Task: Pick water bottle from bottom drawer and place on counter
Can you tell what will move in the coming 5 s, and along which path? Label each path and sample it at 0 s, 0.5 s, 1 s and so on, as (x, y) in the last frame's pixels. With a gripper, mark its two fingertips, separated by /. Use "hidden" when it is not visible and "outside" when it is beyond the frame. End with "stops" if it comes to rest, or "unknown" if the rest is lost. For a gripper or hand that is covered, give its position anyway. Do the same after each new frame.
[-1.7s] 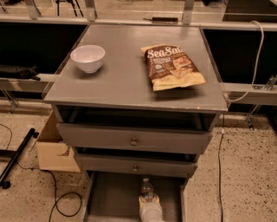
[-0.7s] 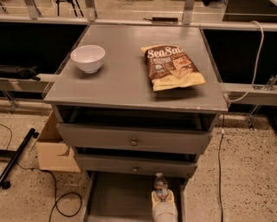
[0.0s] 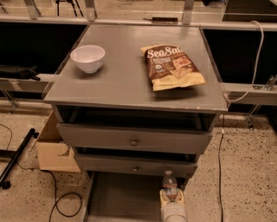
clear plastic water bottle: (171, 191) (174, 187) (185, 184) (193, 182) (197, 179) (207, 172) (228, 159) (240, 153) (238, 146) (233, 130) (228, 107)
robot gripper: (162, 191)/(180, 190) (165, 186)/(184, 186) (174, 181)/(195, 183) (182, 178)/(206, 181) (185, 175)/(209, 178) (195, 167)/(219, 170) (216, 153)/(242, 158) (227, 145)/(255, 151) (225, 138)/(253, 144) (221, 123)/(248, 126) (214, 102)/(243, 101)

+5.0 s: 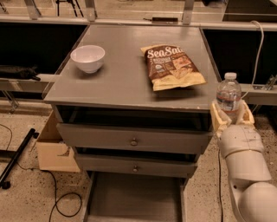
clear plastic water bottle: (228, 107) (228, 106) (240, 91) (252, 75) (247, 50) (231, 19) (220, 13) (191, 4) (171, 3) (152, 8) (133, 18)
robot gripper: (214, 102)/(243, 101) (215, 102)/(244, 100) (224, 88)/(256, 83) (233, 72)/(269, 65) (225, 50)/(265, 35) (206, 23)/(253, 4) (196, 16)/(246, 0) (166, 4)/(209, 0) (148, 5)/(188, 0) (131, 14)/(169, 0) (114, 26)/(148, 0)

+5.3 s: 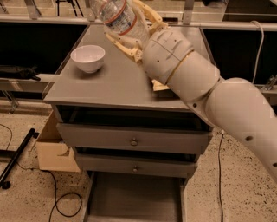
clear plastic water bottle: (123, 24) (108, 24) (91, 36) (87, 42) (84, 49) (83, 54) (88, 57) (92, 58) (93, 56) (98, 55) (111, 58)
robot gripper: (106, 34)/(135, 0) (92, 34)/(120, 5) (75, 46)/(97, 19) (74, 53)/(93, 26) (72, 60)/(89, 33) (73, 66)/(88, 39) (78, 68)/(93, 43) (82, 69)/(97, 44) (84, 66)/(99, 42) (90, 64)/(104, 43) (102, 65)/(117, 47)

